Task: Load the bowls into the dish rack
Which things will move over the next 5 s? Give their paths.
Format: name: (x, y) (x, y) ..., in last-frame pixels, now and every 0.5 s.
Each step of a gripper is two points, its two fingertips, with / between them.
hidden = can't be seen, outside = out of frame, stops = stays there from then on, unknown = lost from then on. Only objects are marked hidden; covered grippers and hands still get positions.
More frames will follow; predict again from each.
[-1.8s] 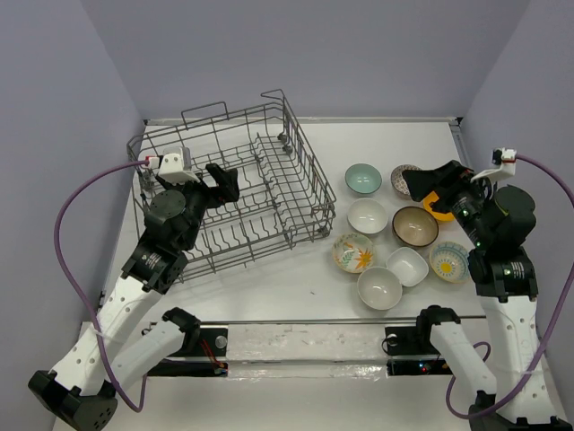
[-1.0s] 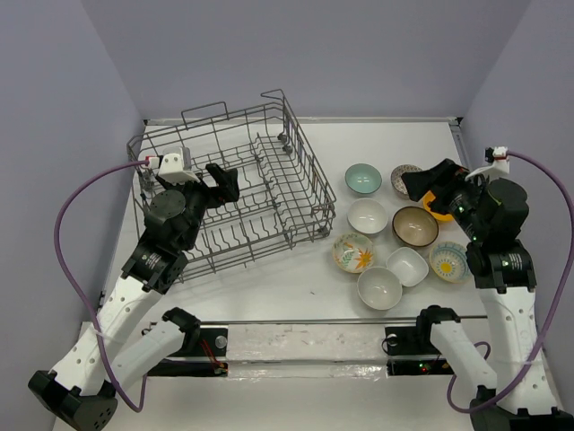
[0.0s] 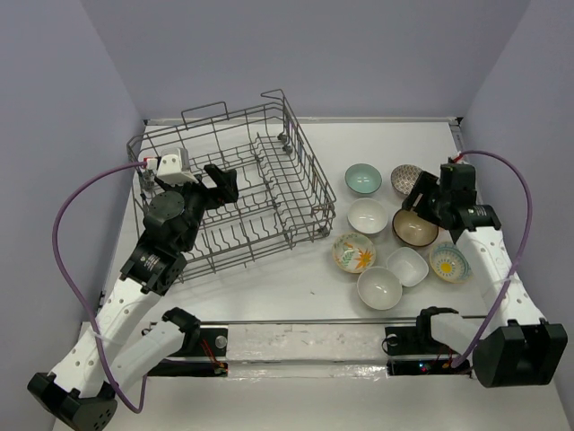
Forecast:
brown bowl: (415, 227) (415, 227) (415, 227) (415, 227) (415, 227) (415, 227) (413, 225) (413, 224) (413, 224) (423, 186) (409, 145)
robot's left gripper: (202, 174)/(233, 169) (201, 174)/(233, 169) (201, 174)/(233, 169) (202, 174)/(234, 169) (203, 175)/(234, 170) (203, 175)/(235, 170) (203, 175)/(235, 170) (203, 175)/(235, 170) (204, 176)/(236, 171) (207, 169)/(239, 164) (222, 152)/(253, 145)
robot's right gripper: (405, 202)/(426, 212) (414, 215)/(434, 226) (421, 220)/(441, 233) (422, 226)/(441, 240) (424, 230)/(440, 243) (422, 233)/(433, 242) (423, 239)/(429, 244) (425, 236)/(427, 237) (432, 237)/(434, 238) (442, 199)/(444, 200) (424, 153)/(426, 154)

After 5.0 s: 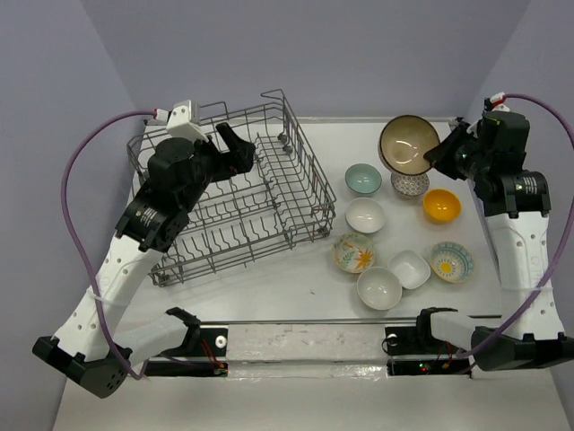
brown bowl: (409, 145) (344, 156) (280, 167) (274, 170) (267, 173) (263, 176) (262, 177) (258, 180) (242, 180) (189, 159) (157, 149)
robot's left gripper: (222, 152)/(253, 145) (224, 162)/(255, 154) (215, 174)/(246, 165) (218, 185)/(247, 176) (223, 184)/(246, 177) (233, 179)/(246, 175) (242, 178)/(245, 177) (239, 181)/(242, 181) (221, 182)/(224, 182) (162, 169)/(165, 167) (126, 165)/(129, 163)
robot's right gripper: (424, 153)/(426, 154) (340, 159)/(342, 159) (305, 157)/(307, 157) (292, 161)/(294, 161) (290, 162)/(292, 162) (286, 165)/(288, 165) (285, 166)/(287, 165) (279, 162)/(286, 160) (285, 153)/(308, 149) (311, 165)/(339, 162) (315, 169)/(343, 165)

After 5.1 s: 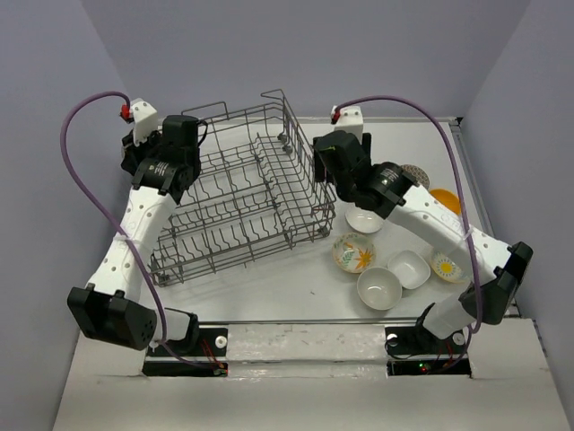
brown bowl: (152, 148) (148, 145) (144, 144) (140, 144) (141, 144) (144, 143) (150, 142) (147, 139) (162, 130) (172, 124) (177, 130)
wire dish rack: (233, 190) (233, 190) (233, 190) (233, 190) (239, 187) (242, 181) stops
robot's left gripper: (125, 163)/(127, 162) (125, 160)/(127, 159) (124, 159)/(127, 158) (118, 157)/(121, 155) (119, 156)/(122, 154) (121, 156)/(124, 154) (128, 153)/(131, 152) (126, 150)/(129, 149) (139, 131)/(142, 130) (155, 117)/(157, 118) (161, 124)/(163, 125)
robot's right gripper: (324, 162)/(352, 159) (310, 160)/(335, 154) (299, 159)/(318, 155) (311, 157)/(311, 157) (321, 170)/(322, 170) (323, 172)/(326, 172) (311, 168)/(325, 171) (311, 155)/(332, 161) (344, 135)/(367, 141) (365, 153)/(388, 158) (367, 162)/(390, 166)

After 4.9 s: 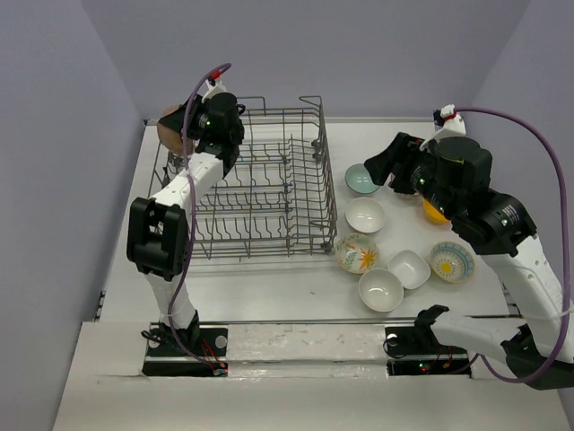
brown bowl: (177, 129) (176, 134) (175, 138) (175, 143) (179, 147) (181, 149) (184, 154) (187, 160) stops
robot's left gripper: (161, 121)/(163, 122) (162, 130)/(164, 131) (162, 128)/(163, 129) (164, 132)/(166, 133) (171, 136)/(173, 137) (174, 137)/(175, 138) (177, 138)/(181, 144) (177, 140)/(185, 151) (175, 137)/(185, 151) (183, 135)/(195, 148) (197, 126)/(212, 138)
robot's right gripper: (367, 160)/(390, 165) (365, 166)/(389, 169) (363, 168)/(387, 171) (362, 169)/(386, 171) (361, 169)/(386, 172) (361, 170)/(385, 172) (360, 171)/(385, 173) (360, 172)/(385, 174) (359, 172)/(384, 174) (359, 172)/(384, 174) (367, 170)/(393, 173)

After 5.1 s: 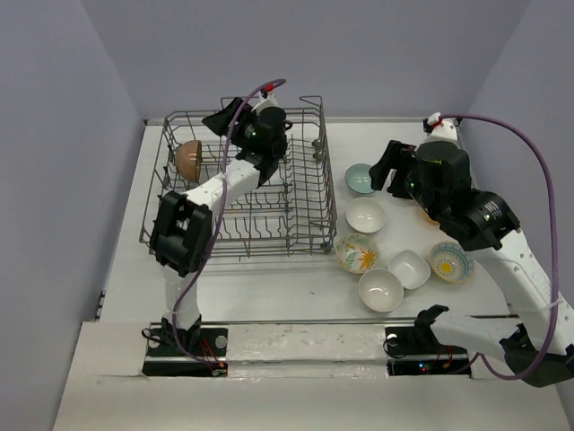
round white bowl: (365, 215) (365, 215) (365, 215) (365, 215) (365, 215) (370, 214) (353, 201) (330, 185) (308, 169) (294, 168) (285, 167)
robot's left gripper: (204, 120)/(221, 129) (199, 111)/(240, 109) (228, 157)/(262, 161) (227, 160)/(262, 164) (228, 160)/(262, 164) (232, 163)/(266, 167) (244, 160)/(277, 164) (265, 142)/(296, 145) (260, 160)/(289, 161) (258, 166)/(272, 166) (256, 166)/(268, 166)
robot's right gripper: (372, 168)/(400, 173) (396, 176)/(424, 185) (386, 201)/(409, 210) (378, 211)/(399, 219) (377, 219)/(387, 223) (384, 223)/(384, 224) (407, 193)/(407, 193) (382, 150)/(383, 150) (332, 162)/(333, 162) (318, 160)/(318, 160) (308, 159)/(309, 159)

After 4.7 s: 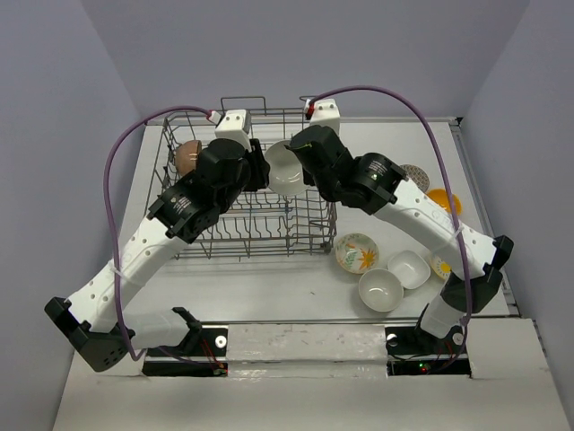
round white bowl: (288, 168) (284, 167) (279, 165) (260, 143) (241, 118) (223, 122) (205, 128) (207, 133) (208, 138) stops
robot's left gripper: (257, 166)/(270, 166) (257, 166)/(266, 165) (261, 166)/(264, 166) (258, 166)/(258, 166) (216, 122)/(217, 122) (172, 114)/(172, 114) (191, 122)/(191, 122) (197, 128)/(197, 128) stops
robot's right gripper: (313, 160)/(314, 160) (307, 160)/(307, 160) (305, 156)/(306, 156) (291, 155)/(314, 151) (337, 146)/(365, 146) (354, 172)/(383, 172) (362, 181)/(390, 181) (365, 185)/(393, 185) (364, 188)/(392, 188) stops

